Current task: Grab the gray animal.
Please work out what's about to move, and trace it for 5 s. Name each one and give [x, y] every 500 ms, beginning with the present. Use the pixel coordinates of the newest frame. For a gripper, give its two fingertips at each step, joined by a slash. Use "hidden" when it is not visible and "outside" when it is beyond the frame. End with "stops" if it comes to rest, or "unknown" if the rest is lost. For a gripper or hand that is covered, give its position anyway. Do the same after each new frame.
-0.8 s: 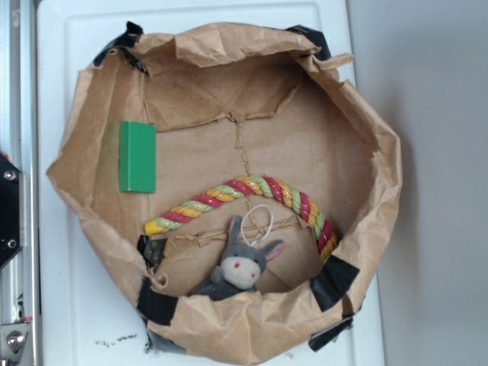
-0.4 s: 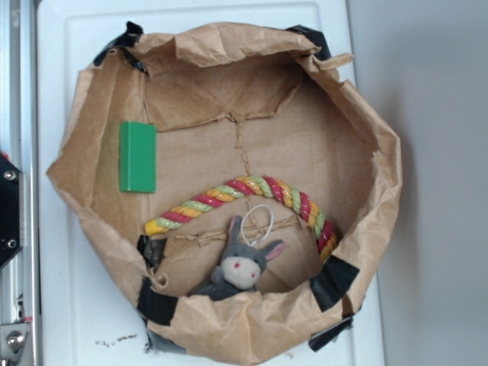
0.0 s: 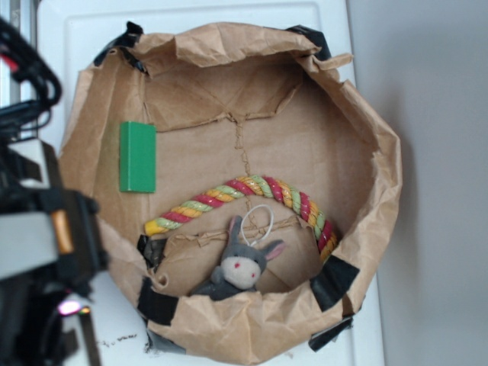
gray plush donkey: [235, 274] [235, 274] [235, 274] [235, 274] [235, 274] hidden hidden [164, 250] [162, 248] [201, 279] [210, 288]
robot's right gripper: [56, 193]/[81, 315] [77, 195]/[131, 304] [113, 191]/[173, 284] [211, 162]/[280, 205] [210, 181]/[278, 215] [209, 226]/[278, 256] [186, 242]/[245, 274] [134, 218]/[170, 238] [133, 226]/[151, 236] [264, 240]/[284, 249] [333, 234]/[354, 244]

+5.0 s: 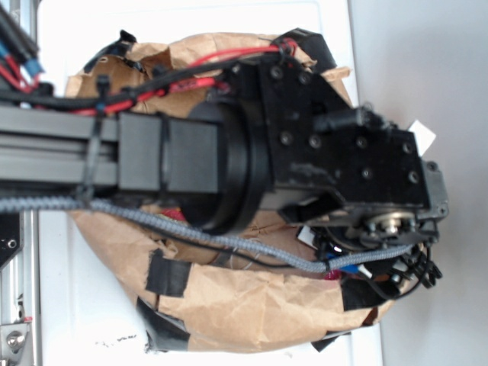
robot's right gripper: [333, 234]/[354, 244] [263, 195]/[304, 219] [171, 171]/[233, 214] [163, 192]/[224, 234] [169, 217]/[227, 258] [188, 252]/[248, 291] [215, 272]/[279, 311] [206, 266]/[264, 310] [189, 256]/[239, 306] [192, 273]/[237, 319] [209, 263]/[251, 293]

